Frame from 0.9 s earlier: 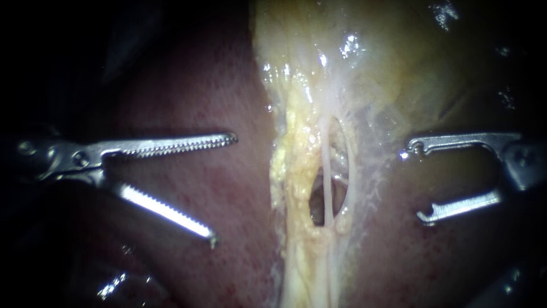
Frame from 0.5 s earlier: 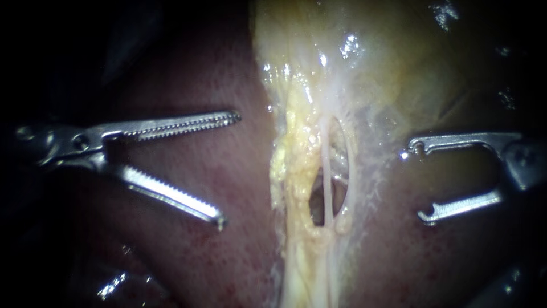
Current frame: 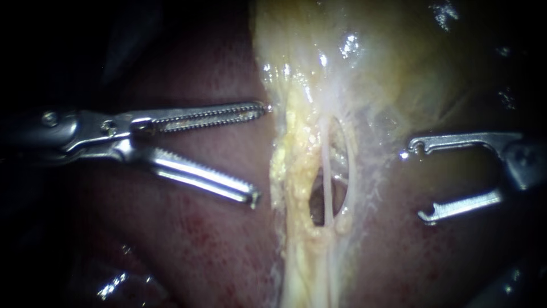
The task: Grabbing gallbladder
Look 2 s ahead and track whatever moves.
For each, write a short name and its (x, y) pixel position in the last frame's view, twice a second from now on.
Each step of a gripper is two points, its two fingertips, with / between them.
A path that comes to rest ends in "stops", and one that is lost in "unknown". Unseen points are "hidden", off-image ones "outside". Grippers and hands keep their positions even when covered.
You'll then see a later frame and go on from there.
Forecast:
left gripper: (264, 108)/(256, 199) (286, 122)/(286, 187) (289, 130)/(289, 175) (292, 138)/(292, 162) (295, 144)/(295, 151)

